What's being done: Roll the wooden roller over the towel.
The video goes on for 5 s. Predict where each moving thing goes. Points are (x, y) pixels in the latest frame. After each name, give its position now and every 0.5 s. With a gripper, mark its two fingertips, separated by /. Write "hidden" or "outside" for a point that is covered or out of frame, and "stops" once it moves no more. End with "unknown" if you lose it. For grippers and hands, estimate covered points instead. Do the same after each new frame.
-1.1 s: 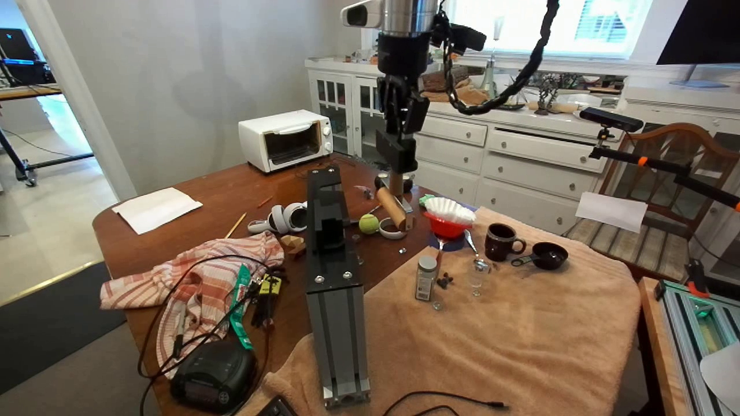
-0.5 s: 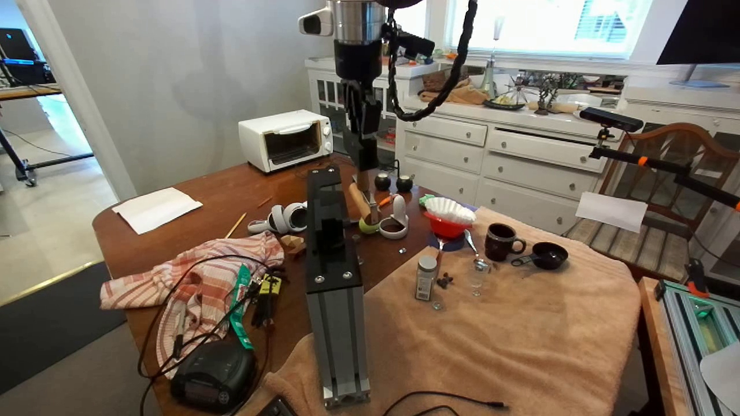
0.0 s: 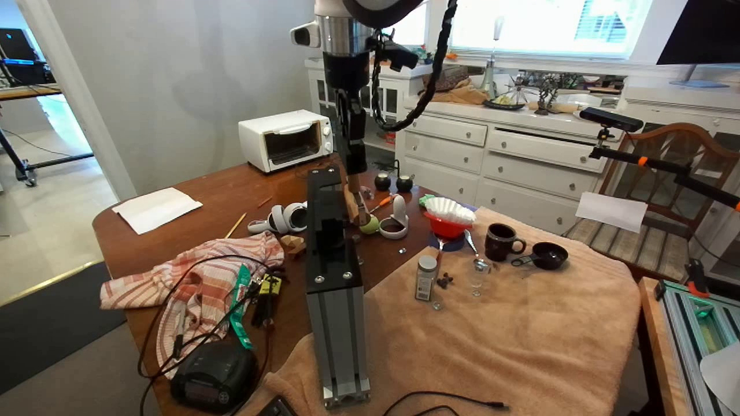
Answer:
wooden roller with black grip: (354, 186) (352, 190) (349, 194) (345, 196) (340, 196) (335, 199) (332, 201) stops
gripper: (349, 141)/(355, 152) (347, 147)/(351, 157) (344, 152)/(350, 161) (341, 158)/(348, 167) (335, 155)/(341, 164) (332, 161)/(337, 170) (326, 161)/(329, 171) (324, 163)/(326, 173) (321, 159)/(323, 171) (322, 127)/(324, 146) (326, 101)/(329, 119)

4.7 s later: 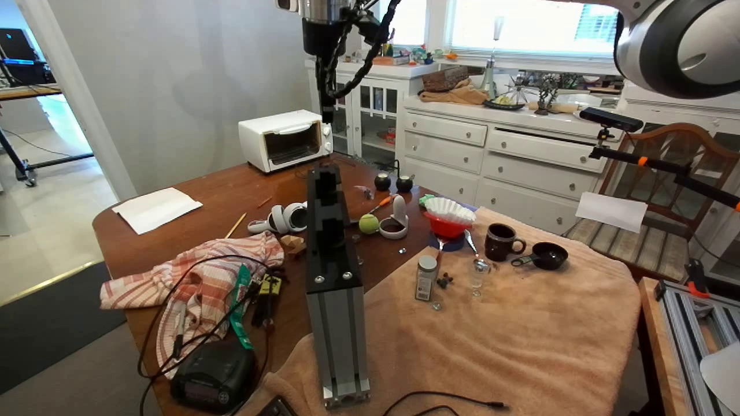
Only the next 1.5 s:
gripper: (325, 103)/(329, 121) (328, 96)/(329, 114) (365, 55)/(361, 74) (402, 62)/(402, 79)

